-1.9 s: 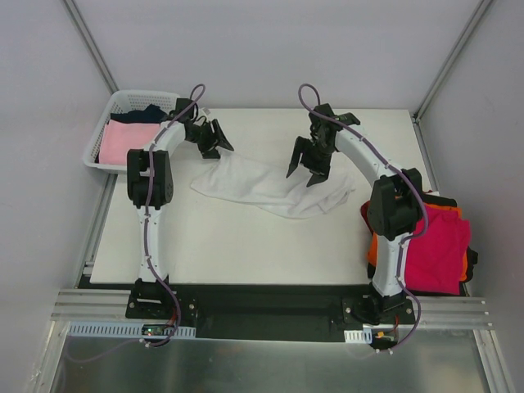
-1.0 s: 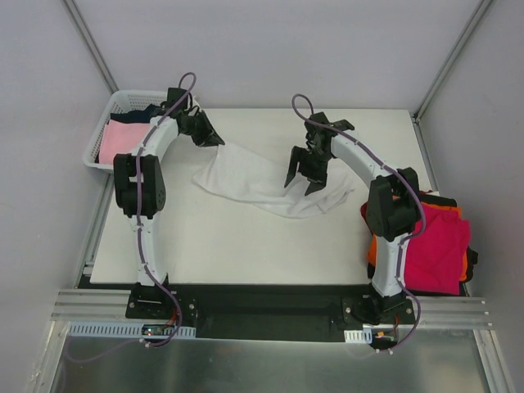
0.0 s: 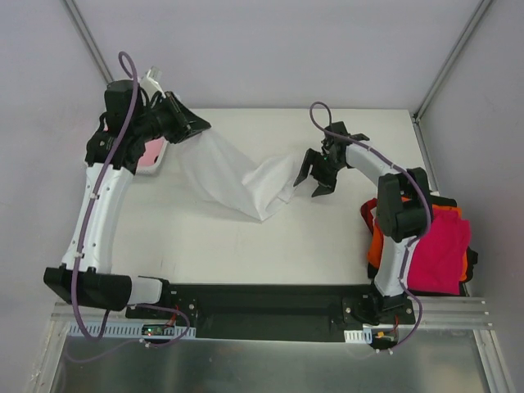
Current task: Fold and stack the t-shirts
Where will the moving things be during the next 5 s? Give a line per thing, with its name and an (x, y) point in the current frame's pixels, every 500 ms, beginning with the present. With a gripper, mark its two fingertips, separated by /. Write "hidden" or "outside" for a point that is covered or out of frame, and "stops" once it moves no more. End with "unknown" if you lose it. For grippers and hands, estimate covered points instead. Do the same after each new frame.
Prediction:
white t-shirt: (233, 176) (228, 201) (230, 202) (232, 198) (254, 165) (280, 173) (296, 183) (291, 183) (290, 183) (284, 184) (272, 187)
robot's left gripper: (208, 123)/(210, 122) (202, 151)/(204, 150) (206, 154)/(207, 153) (200, 144)/(202, 143) (188, 111)/(191, 109) (185, 99)/(188, 98) (223, 123)/(226, 120) (244, 160)/(246, 158) (241, 172)/(244, 170) (248, 192)/(249, 192) (219, 191)/(219, 191)
robot's right gripper: (294, 185)/(311, 195) (289, 178)/(301, 186) (292, 181)/(293, 182) (294, 175)/(294, 175) (333, 124)/(333, 124) (377, 127)/(377, 127) (353, 147)/(353, 147) (294, 195)/(294, 195) (330, 174)/(330, 174) (341, 183)/(341, 183) (336, 182)/(336, 182)

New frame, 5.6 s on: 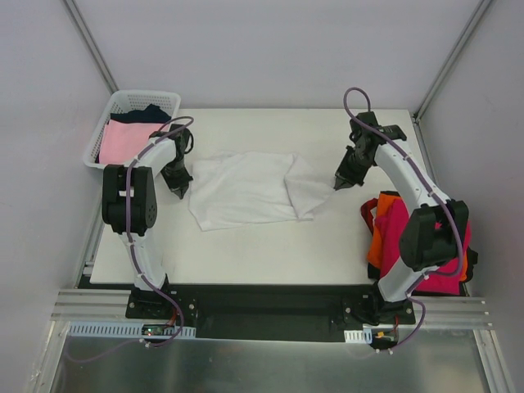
white t-shirt: (258, 189) (267, 189) (269, 189) (269, 189) (269, 189) (264, 187) (258, 184) (253, 183) (249, 189) (248, 190) (251, 183)
robot's left gripper: (179, 197)/(180, 197) (186, 199)/(198, 194) (187, 230)/(202, 225) (199, 216)/(214, 211) (200, 218)/(215, 213) (211, 209)/(212, 209) (224, 140)/(225, 139) (218, 140)/(219, 139) (214, 146)/(216, 145) (213, 148)/(214, 147) (212, 138)/(213, 137)
robot's right gripper: (337, 188)/(337, 188) (340, 180)/(363, 195) (325, 195)/(347, 208) (322, 193)/(344, 206) (320, 189)/(341, 202) (309, 192)/(330, 203) (293, 214)/(315, 221) (292, 221)/(314, 227) (302, 214)/(323, 223) (313, 219)/(313, 220) (313, 184)/(313, 184)

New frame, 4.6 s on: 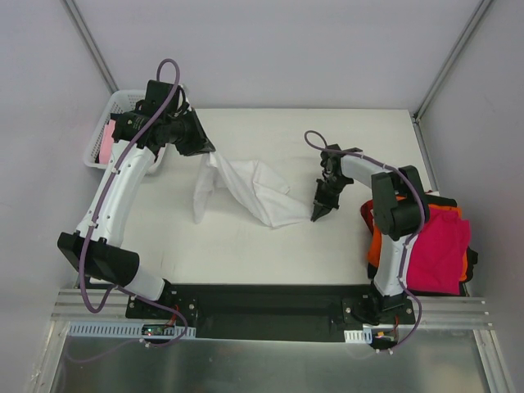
white t-shirt: (248, 190) (251, 182) (270, 194) (282, 202) stops
robot's left gripper: (213, 148)/(214, 147) (211, 136)/(213, 135) (189, 153)/(194, 152) (200, 175)/(208, 172) (209, 218)/(216, 216) (199, 220)/(206, 218) (224, 200)/(230, 197) (237, 188)/(241, 186) (219, 231)/(243, 228) (231, 227)/(255, 226) (249, 213)/(268, 211)
robot's right gripper: (312, 219)/(313, 219) (316, 176)/(316, 176) (357, 164)/(357, 164) (338, 187)/(359, 198) (287, 201)/(306, 207) (264, 216)/(282, 218) (281, 226)/(298, 228) (298, 217)/(302, 218) (298, 217)/(301, 217) (299, 221)/(302, 222) (302, 224)/(305, 225)

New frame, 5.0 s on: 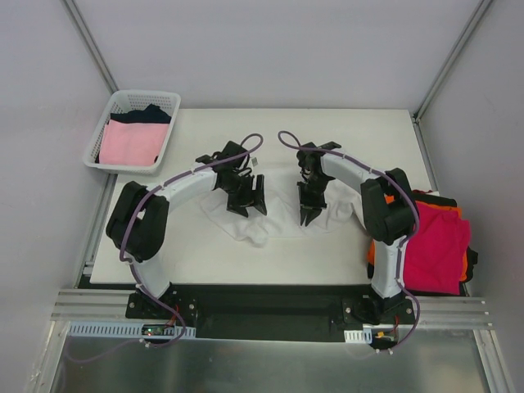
white t-shirt: (282, 203) (280, 206) (263, 213) (246, 219) (246, 219) (246, 219) (246, 219) (250, 223) (257, 229) stops
robot's left gripper: (249, 214)/(266, 212) (238, 230)/(239, 230) (192, 236)/(193, 235) (204, 215)/(226, 208) (214, 222)/(235, 215) (221, 223)/(242, 218) (225, 229)/(245, 225) (226, 229)/(246, 225) (229, 233)/(248, 228) (230, 195)/(252, 190) (223, 203)/(246, 199)
robot's right gripper: (302, 224)/(306, 225) (307, 224)/(311, 224) (311, 221)/(315, 222) (302, 209)/(323, 213) (317, 203)/(334, 211) (297, 203)/(309, 212) (295, 212)/(295, 212) (296, 219)/(296, 219) (306, 261)/(314, 259) (292, 237)/(314, 235) (304, 233)/(325, 232)

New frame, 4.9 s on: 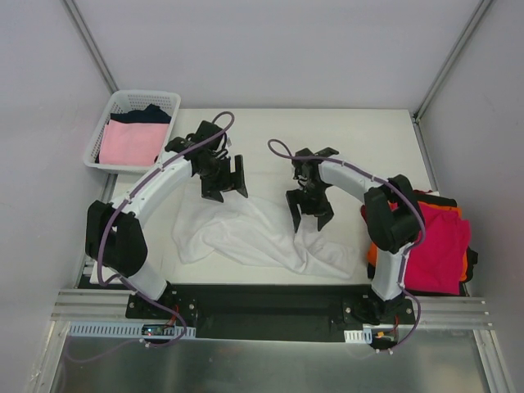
white t-shirt: (257, 229) (257, 229) (257, 229) (257, 230) (257, 230) (261, 227) (272, 218) (284, 207) (288, 200) stops
robot's left gripper: (225, 199)/(247, 195) (221, 208)/(244, 203) (221, 208)/(244, 204) (222, 209)/(244, 205) (223, 210)/(245, 205) (223, 210)/(245, 206) (223, 210)/(245, 206) (223, 210)/(245, 206) (219, 215)/(242, 211) (218, 226)/(229, 224) (239, 205)/(240, 204)
robot's right gripper: (297, 231)/(318, 229) (318, 237)/(337, 239) (321, 236)/(328, 237) (319, 246)/(327, 248) (321, 245)/(321, 245) (320, 199)/(320, 199) (333, 179)/(333, 179) (347, 156)/(347, 156) (334, 160)/(352, 173) (311, 213)/(314, 214) (301, 214)/(301, 214)

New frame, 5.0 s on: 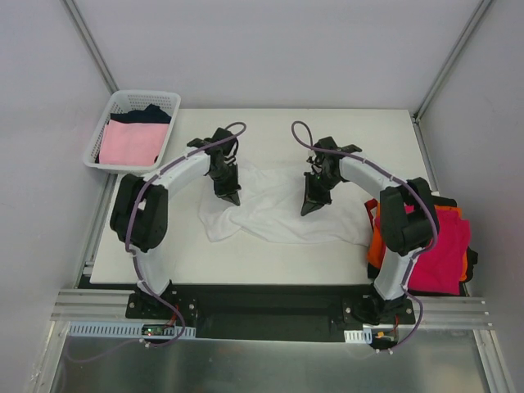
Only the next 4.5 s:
white t-shirt: (288, 200) (284, 199) (270, 196) (270, 196) (271, 193) (272, 188) stops
robot's left gripper: (239, 203)/(240, 203) (223, 201)/(224, 201) (212, 188)/(221, 185) (217, 187)/(224, 184) (218, 196)/(225, 194) (216, 200)/(225, 197) (207, 192)/(232, 182) (193, 233)/(219, 224) (188, 226)/(214, 219) (199, 214)/(215, 210)
robot's right gripper: (302, 214)/(302, 214) (299, 217)/(299, 217) (295, 218)/(303, 220) (311, 239)/(311, 239) (312, 223)/(312, 223) (314, 218)/(315, 219) (305, 202)/(318, 208) (306, 212)/(319, 218) stops

